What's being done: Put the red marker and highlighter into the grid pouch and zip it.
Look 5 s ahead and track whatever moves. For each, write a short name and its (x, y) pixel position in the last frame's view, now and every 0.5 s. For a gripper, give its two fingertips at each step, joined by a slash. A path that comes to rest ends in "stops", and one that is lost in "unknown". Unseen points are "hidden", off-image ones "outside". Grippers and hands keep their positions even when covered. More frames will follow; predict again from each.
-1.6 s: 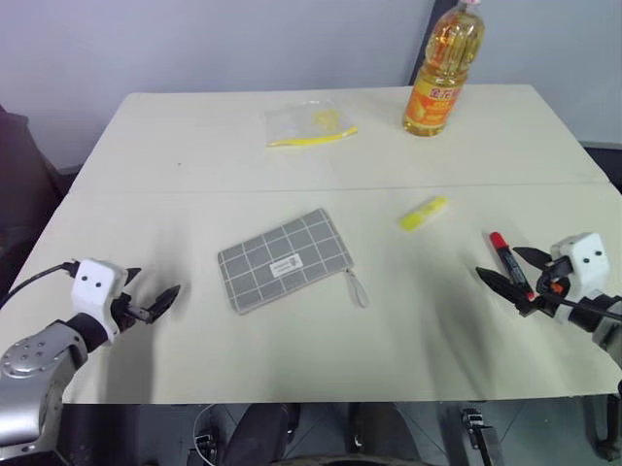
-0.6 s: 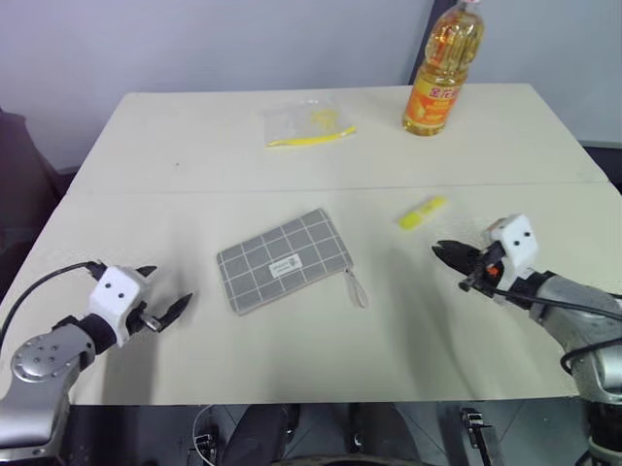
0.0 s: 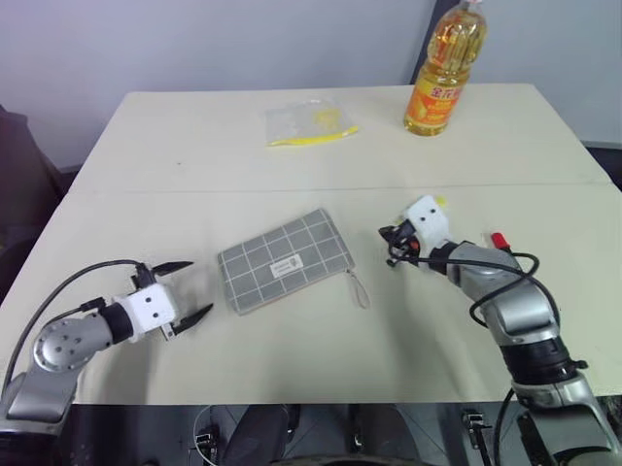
gray grid pouch: (284, 260) (284, 259) (285, 258) (279, 259) (289, 246) (309, 228) (323, 229) (334, 229) (350, 227) (366, 226) (338, 214)
left gripper: (193, 262)/(214, 304) (213, 256)/(227, 299) (232, 250)/(240, 295) (246, 265)/(246, 289) (261, 268)/(258, 274) (278, 250)/(278, 258) (290, 249)/(293, 255) (299, 249)/(303, 255) (313, 247)/(317, 253) (327, 246)/(331, 251) (307, 234)/(311, 238)
right gripper: (378, 231)/(382, 228) (362, 237)/(365, 233) (345, 243)/(348, 239) (336, 247)/(339, 244) (358, 243)/(369, 234) (388, 232)/(406, 217) (378, 224)/(386, 217) (366, 229)/(370, 225) (352, 247)/(355, 243) (337, 265)/(340, 261) (354, 253)/(374, 232)

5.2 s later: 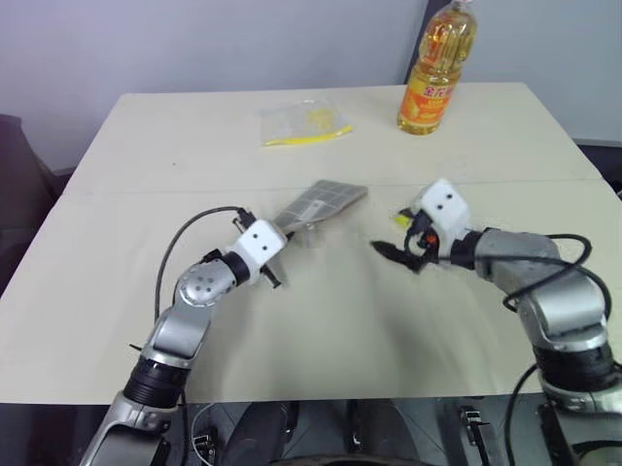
gray grid pouch: (319, 206) (312, 201) (319, 202) (324, 203) (327, 202) (326, 201) (328, 203) (337, 231) (340, 253) (348, 243) (360, 228)
yellow highlighter: (422, 213) (422, 213) (426, 208) (414, 204) (391, 202) (396, 202) (396, 212) (386, 245) (375, 267) (373, 250) (379, 230)
left gripper: (292, 226)/(295, 231) (289, 222)/(294, 227) (294, 223)/(298, 228) (296, 223)/(301, 228) (296, 221)/(301, 227) (297, 220)/(302, 226) (299, 223)/(303, 229) (304, 249)/(305, 257) (307, 271)/(306, 279) (312, 260)/(314, 268) (321, 244)/(325, 252)
right gripper: (370, 242)/(398, 212) (398, 211)/(440, 202) (414, 207)/(437, 203) (411, 211)/(426, 204) (395, 220)/(408, 206) (400, 223)/(415, 209) (401, 232)/(414, 217) (392, 260)/(401, 242) (381, 282)/(386, 256) (414, 268)/(432, 237) (460, 261)/(482, 238)

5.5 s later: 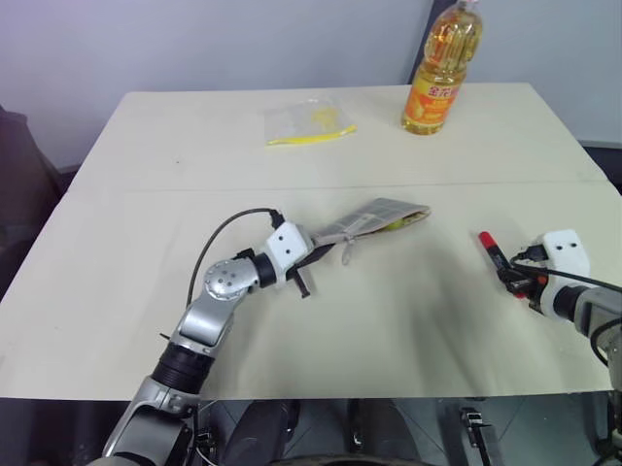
gray grid pouch: (370, 220) (365, 218) (365, 218) (366, 220) (366, 223) (365, 225) (366, 229) (371, 238) (378, 240) (386, 226) (393, 215)
yellow highlighter: (385, 221) (381, 219) (381, 218) (382, 219) (381, 223) (382, 226) (383, 228) hidden hidden (408, 223) (417, 210)
red marker: (502, 265) (451, 247) (423, 248) (420, 249) (427, 247) (422, 248) (398, 249) (382, 246) (380, 246) (388, 231) (396, 218)
left gripper: (331, 236)/(336, 243) (326, 233)/(331, 239) (326, 231)/(330, 238) (326, 232)/(330, 239) (326, 236)/(331, 243) (327, 241)/(331, 246) (328, 245)/(333, 251) (336, 254)/(338, 262) (341, 254)/(343, 262) (345, 239)/(349, 245) (355, 227)/(360, 233)
right gripper: (497, 272)/(508, 264) (451, 257)/(461, 246) (425, 257)/(433, 245) (422, 259)/(429, 246) (430, 257)/(437, 245) (426, 258)/(432, 246) (406, 255)/(411, 245) (387, 253)/(391, 241) (386, 258)/(395, 233) (392, 250)/(411, 223) (366, 251)/(385, 237)

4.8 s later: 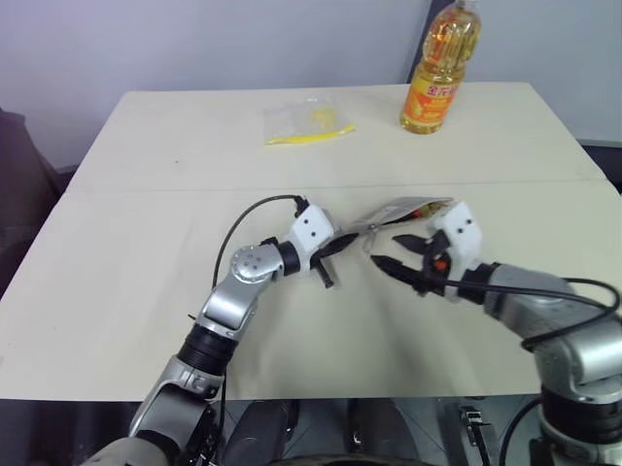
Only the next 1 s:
right gripper: (369, 256)/(392, 238) (362, 244)/(376, 237) (413, 235)/(418, 231)

